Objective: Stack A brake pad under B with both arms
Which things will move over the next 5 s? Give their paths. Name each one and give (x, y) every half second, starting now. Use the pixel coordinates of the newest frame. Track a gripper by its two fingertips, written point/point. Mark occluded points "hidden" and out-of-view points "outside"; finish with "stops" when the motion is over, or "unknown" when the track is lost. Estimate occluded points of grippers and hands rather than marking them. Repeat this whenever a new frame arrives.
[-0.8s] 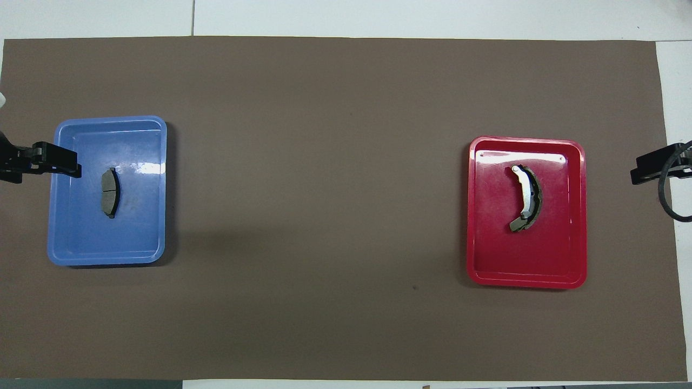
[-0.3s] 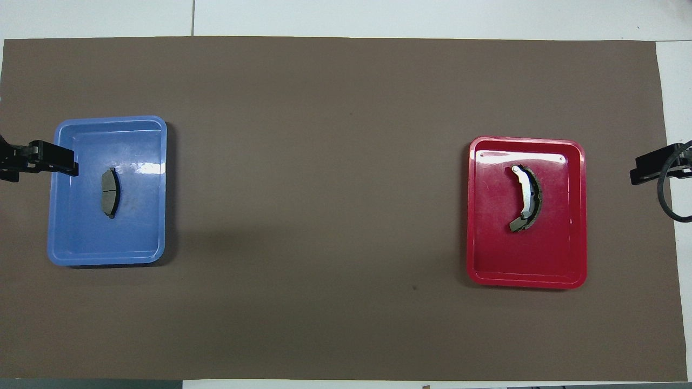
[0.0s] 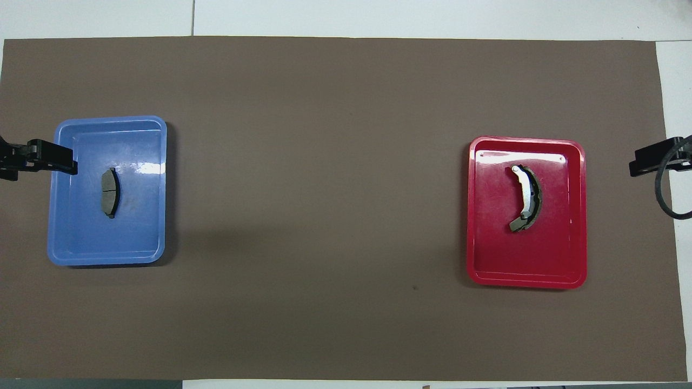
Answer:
small dark grey brake pad: (109, 192) (109, 192) (109, 192) (109, 192) (109, 192) (107, 192) (105, 190) (143, 180) (227, 176) (285, 188) (297, 193)
curved brake shoe with white rib: (527, 198) (527, 198) (527, 198) (527, 198) (527, 198) (526, 185) (516, 170) (490, 163) (482, 159) (487, 159) (489, 158)
robot's left gripper: (69, 167)/(13, 173) (70, 167)/(13, 173) (73, 155)/(18, 161) (86, 168)/(40, 171) (118, 179)/(81, 181) (120, 190)/(95, 192) (112, 190)/(97, 191) (139, 174)/(122, 175) (242, 169)/(225, 172) (298, 183)/(282, 184) (310, 189)/(286, 191)
robot's right gripper: outside/(636, 171) (633, 160)/(580, 162) (566, 176)/(524, 180) (550, 194)/(512, 198) (545, 200)/(518, 203) (539, 195)/(523, 196) (531, 169)/(513, 171) (504, 166)/(485, 168) (493, 164)/(473, 165) (499, 164)/(480, 164) (502, 163)/(482, 163)

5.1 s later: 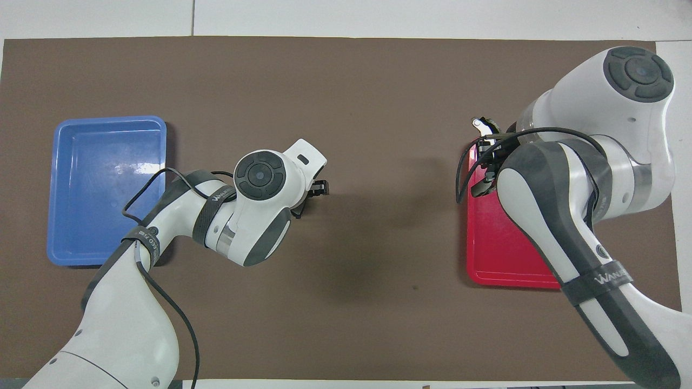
curved brake shoe with white rib: (490, 158) (448, 161) (425, 162) hidden hidden hidden (305, 201) stops
robot's left gripper: (314, 188)/(281, 191) (289, 170)/(250, 177) (190, 154)/(146, 160) (96, 157)/(44, 162) (47, 152)/outside (56, 160)/(0, 167) stops
robot's right gripper: (503, 163)/(483, 163) (486, 163)/(466, 165) (388, 177)/(368, 176) (314, 187)/(296, 187) (319, 190)/(302, 190) (319, 201)/(302, 202) (319, 204)/(303, 205) (326, 204)/(297, 206) (345, 189)/(304, 189) (516, 151)/(464, 150) (643, 163)/(585, 167)

